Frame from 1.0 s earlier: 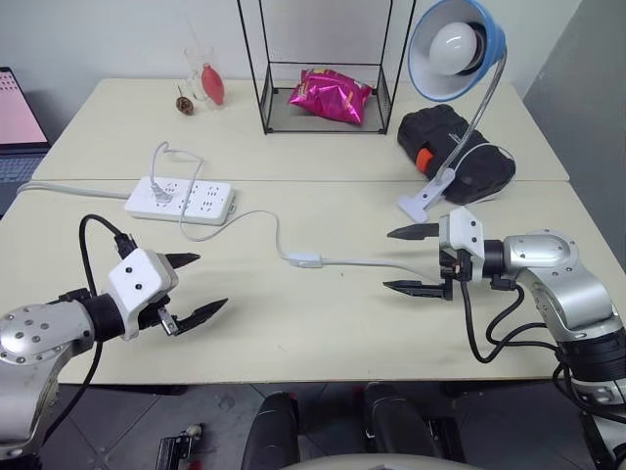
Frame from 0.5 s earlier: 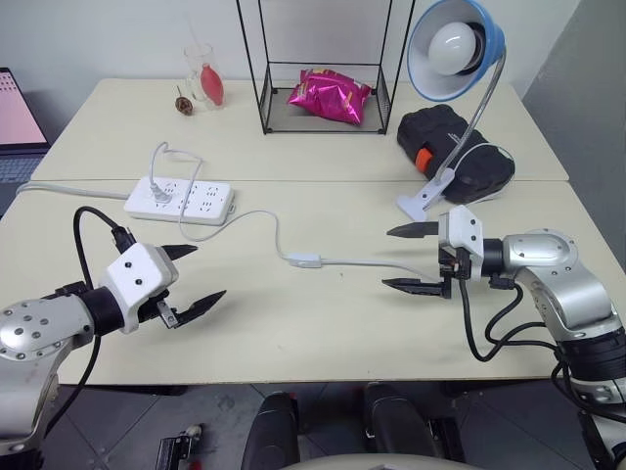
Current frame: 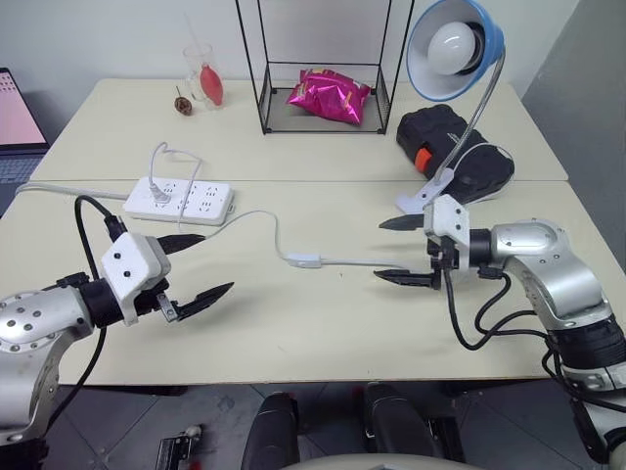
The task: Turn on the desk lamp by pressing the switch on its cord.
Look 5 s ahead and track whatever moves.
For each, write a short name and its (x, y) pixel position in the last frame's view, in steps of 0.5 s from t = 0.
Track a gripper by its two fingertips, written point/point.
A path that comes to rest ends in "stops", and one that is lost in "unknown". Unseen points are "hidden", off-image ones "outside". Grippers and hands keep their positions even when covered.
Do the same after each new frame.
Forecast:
white inline cord switch: (304, 260) (304, 260) (304, 260) (303, 259) (294, 253) (291, 258) (293, 262) (294, 265) (296, 264) (292, 266) (287, 267)
left gripper: (206, 238)/(235, 282) (215, 238)/(239, 286) (218, 242)/(241, 290) (221, 246)/(244, 294) (228, 243)/(249, 291) (265, 234)/(283, 280) (276, 238)/(290, 283) (289, 245)/(297, 279) (298, 256)/(301, 272) (296, 253)/(300, 275) (290, 248)/(296, 281)
right gripper: (379, 226)/(374, 272) (330, 235)/(324, 275) (317, 242)/(313, 274) (309, 250)/(307, 270) (302, 248)/(300, 259) (298, 253)/(296, 265) (300, 256)/(298, 269) (301, 258)/(299, 271) (303, 258)/(301, 270) (300, 259)/(299, 272) (294, 260)/(293, 274)

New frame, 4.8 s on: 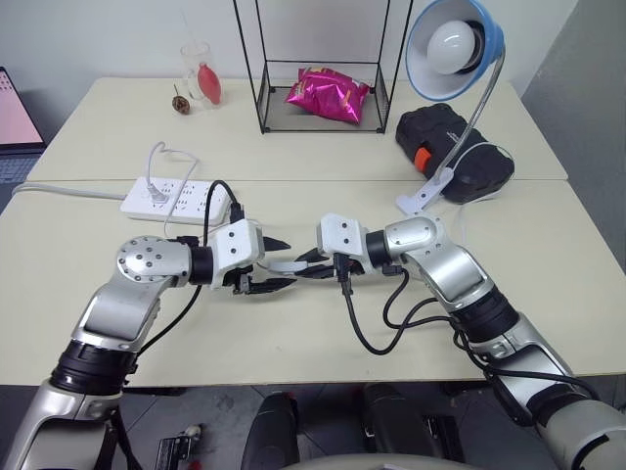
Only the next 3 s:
white inline cord switch: (287, 267) (287, 267) (289, 268) (290, 268) (287, 267) (293, 262) (302, 259)
left gripper: (291, 247)/(297, 280) (289, 250)/(293, 283) (290, 259)/(293, 280) (291, 263)/(294, 278) (288, 255)/(293, 286) (267, 252)/(276, 293) (248, 254)/(261, 295)
right gripper: (294, 260)/(293, 274) (294, 260)/(293, 274) (296, 261)/(295, 275) (297, 261)/(296, 275) (294, 260)/(293, 274) (301, 255)/(300, 270) (311, 251)/(311, 272)

